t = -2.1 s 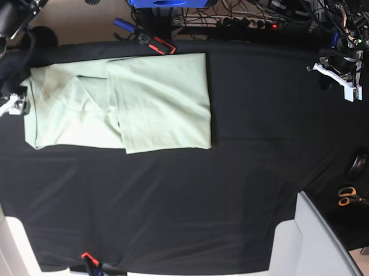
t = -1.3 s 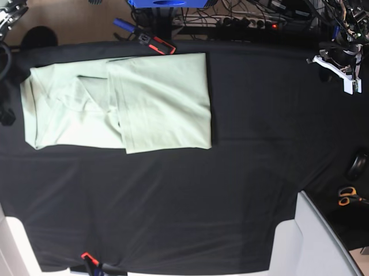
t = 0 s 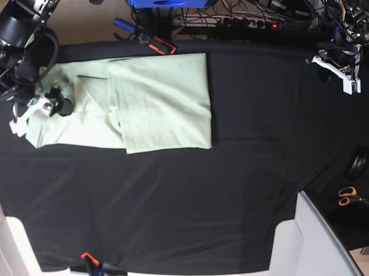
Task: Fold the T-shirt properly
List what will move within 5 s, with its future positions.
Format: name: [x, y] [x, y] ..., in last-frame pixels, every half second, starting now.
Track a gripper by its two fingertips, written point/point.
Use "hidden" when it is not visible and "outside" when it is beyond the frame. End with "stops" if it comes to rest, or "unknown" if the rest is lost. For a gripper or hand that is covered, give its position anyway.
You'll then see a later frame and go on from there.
pale green T-shirt: [123, 103] [125, 103] [88, 109] [96, 109] [104, 110] [109, 110] [110, 111] [112, 111] [115, 112] stops
robot's right gripper: [72, 108]/[55, 101] [72, 102]/[69, 101] [32, 114]/[29, 114] [43, 125]/[40, 125] [81, 119]/[78, 118] [99, 113]/[96, 112] [124, 111]/[106, 106] [149, 105]/[129, 101] [123, 97]/[108, 92] [135, 69]/[131, 68] [138, 68]/[123, 63]

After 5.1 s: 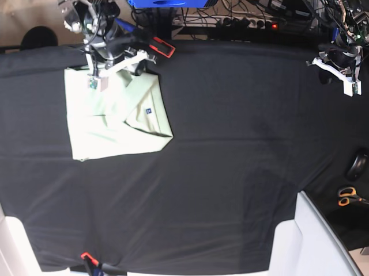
robot's left gripper: [321, 79]/[321, 79] [321, 79]/[321, 79] [320, 83]/[320, 83] [319, 79]/[319, 79] [319, 81]/[319, 81] [319, 83]/[319, 83] [281, 98]/[275, 97] [243, 120]/[228, 116] [224, 118]/[208, 115] [206, 120]/[188, 117] [191, 112]/[172, 115]
robot's right gripper: [141, 70]/[126, 66] [143, 69]/[127, 63] [135, 76]/[119, 70] [139, 69]/[126, 65] [147, 63]/[146, 63] [157, 64]/[146, 58] [112, 94]/[101, 85] [76, 94]/[76, 94] stops

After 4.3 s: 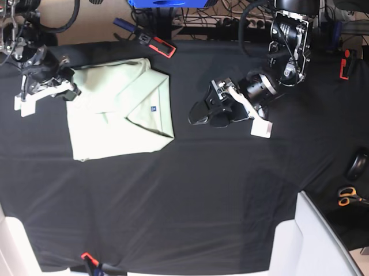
pale green T-shirt: [117, 110] [117, 110] [117, 110] [117, 110] [116, 110] [115, 109] [116, 109] [144, 112] [169, 135] [166, 145] [155, 147]
robot's left gripper: [210, 121]/[192, 116] [203, 113]/[185, 115] [185, 117]/[164, 122] [165, 115]/[143, 115] [153, 114]/[130, 111] [142, 114]/[123, 112] [138, 106]/[136, 105] [166, 114]/[164, 114] [185, 153]/[183, 151] [175, 173]/[174, 170] [160, 172]/[160, 170]

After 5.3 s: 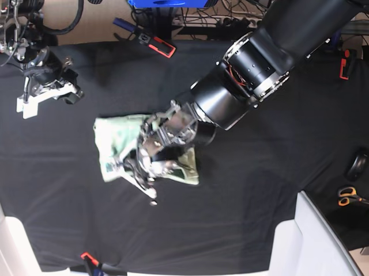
pale green T-shirt: [145, 148] [144, 147] [144, 147] [145, 147] [145, 148] [146, 166] [146, 166] [146, 164] [146, 162] [146, 162] [146, 159]
robot's left gripper: [146, 172]/[146, 170] [143, 169]/[143, 166] [142, 169]/[142, 166] [146, 168]/[146, 165] [152, 171]/[151, 162] [156, 221]/[151, 201] [160, 203]/[157, 183] [202, 152]/[202, 152] [184, 130]/[184, 130] [169, 144]/[169, 144] [177, 125]/[176, 125]
robot's right gripper: [78, 99]/[78, 99] [78, 101]/[77, 101] [78, 101]/[77, 101] [78, 100]/[77, 100] [78, 100]/[77, 99] [78, 99]/[78, 99] [79, 100]/[78, 100] [66, 103]/[65, 103] [108, 125]/[108, 125] [115, 145]/[115, 145] [117, 124]/[117, 124]

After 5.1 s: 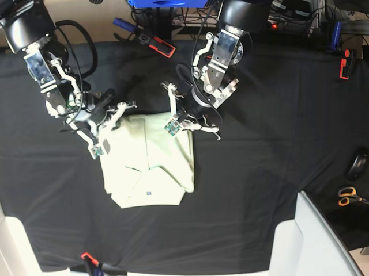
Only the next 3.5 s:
robot's left gripper: [177, 125]/[177, 125] [201, 134]/[201, 134] [179, 134]/[179, 134] [191, 129]/[190, 129] [229, 122]/[229, 122] [250, 81]/[250, 81] [250, 15]/[250, 14] outside
robot's right gripper: [117, 123]/[117, 123] [120, 125]/[119, 126] [113, 140]/[113, 140] [98, 134]/[97, 134] [95, 137]/[95, 137] [83, 91]/[82, 91] [90, 7]/[90, 8] outside

